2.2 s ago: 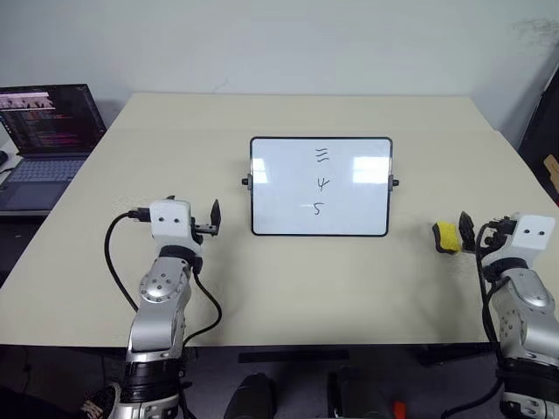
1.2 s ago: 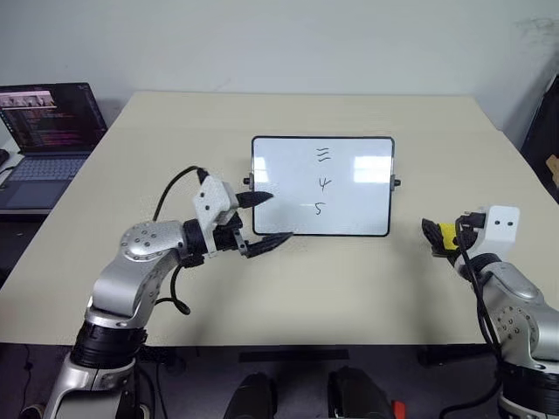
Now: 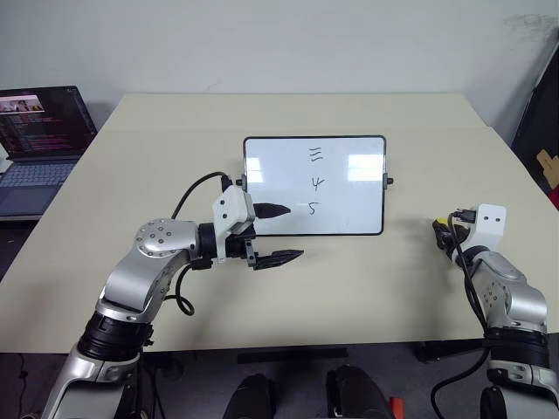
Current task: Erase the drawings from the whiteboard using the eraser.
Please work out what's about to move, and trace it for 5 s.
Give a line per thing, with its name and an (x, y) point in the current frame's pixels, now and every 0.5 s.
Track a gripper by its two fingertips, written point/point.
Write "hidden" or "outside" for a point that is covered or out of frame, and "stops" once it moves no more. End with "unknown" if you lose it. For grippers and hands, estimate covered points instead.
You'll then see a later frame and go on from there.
yellow and black eraser: (445, 234) (403, 209) (337, 167) (318, 149) (336, 149) (326, 158) (316, 167) (310, 171) (333, 201) (355, 231) (338, 195)
left gripper: (291, 210)/(304, 251) (261, 179)/(285, 208) (238, 150)/(271, 172) (235, 150)/(268, 171) (237, 150)/(269, 172) (238, 151)/(271, 173) (239, 152)/(272, 174) (240, 153)/(273, 175) (227, 172)/(260, 192) (214, 192)/(246, 209) (239, 191)/(269, 213)
right gripper: (433, 223)/(452, 221) (387, 201)/(407, 196) (321, 164)/(339, 154) (304, 148)/(322, 138) (322, 148)/(341, 138) (313, 158)/(330, 147) (304, 168)/(320, 156) (298, 172)/(314, 160) (318, 203)/(332, 189) (339, 234)/(351, 218) (323, 196)/(336, 182)

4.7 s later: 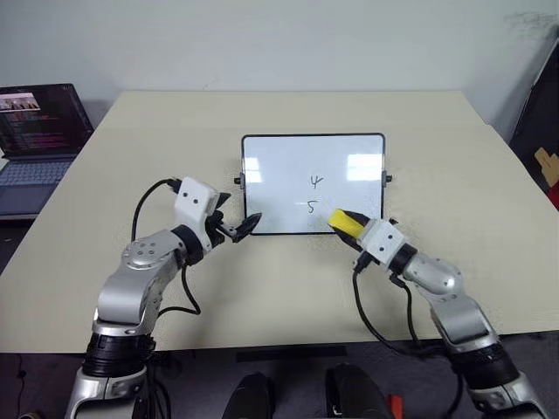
yellow and black eraser: (347, 224) (334, 181) (327, 166) (321, 167) (317, 190) (317, 189) (317, 187) (334, 174) (328, 192) (335, 176) (343, 204)
left gripper: (231, 194)/(262, 213) (243, 190)/(272, 212) (246, 190)/(276, 213) (248, 190)/(277, 213) (248, 191)/(277, 214) (249, 191)/(278, 214) (249, 191)/(278, 214) (251, 192)/(280, 215) (254, 194)/(283, 216) (254, 195)/(282, 218) (247, 205)/(275, 227)
right gripper: (329, 225)/(342, 209) (320, 182)/(333, 168) (314, 167)/(326, 153) (308, 168)/(319, 153) (304, 191)/(316, 178) (304, 190)/(317, 177) (304, 188)/(318, 177) (321, 174)/(338, 163) (315, 193)/(330, 181) (322, 176)/(338, 165) (326, 204)/(343, 192)

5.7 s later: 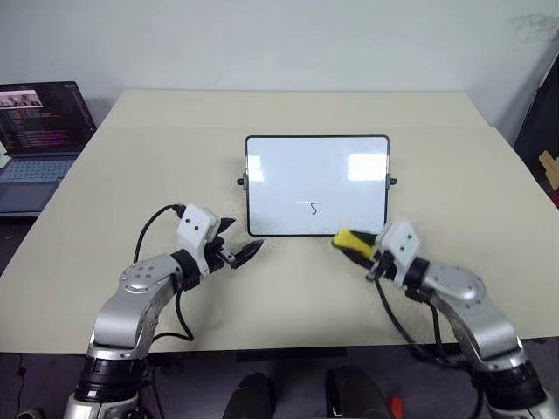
yellow and black eraser: (354, 244) (335, 221) (325, 194) (330, 196) (322, 214) (327, 206) (331, 197) (344, 195) (364, 192) (406, 217) (425, 236)
left gripper: (236, 219)/(264, 240) (242, 220)/(269, 242) (248, 218)/(274, 241) (246, 219)/(273, 243) (249, 219)/(275, 242) (250, 217)/(277, 240) (251, 216)/(277, 240) (256, 210)/(283, 235) (266, 200)/(292, 227) (313, 207)/(326, 243) (355, 223)/(357, 268)
right gripper: (333, 244)/(350, 230) (319, 223)/(332, 208) (311, 196)/(323, 182) (317, 198)/(330, 185) (309, 216)/(319, 203) (315, 209)/(324, 193) (319, 200)/(329, 184) (330, 196)/(342, 182) (350, 190)/(366, 179) (391, 212)/(411, 205) (411, 228)/(432, 223)

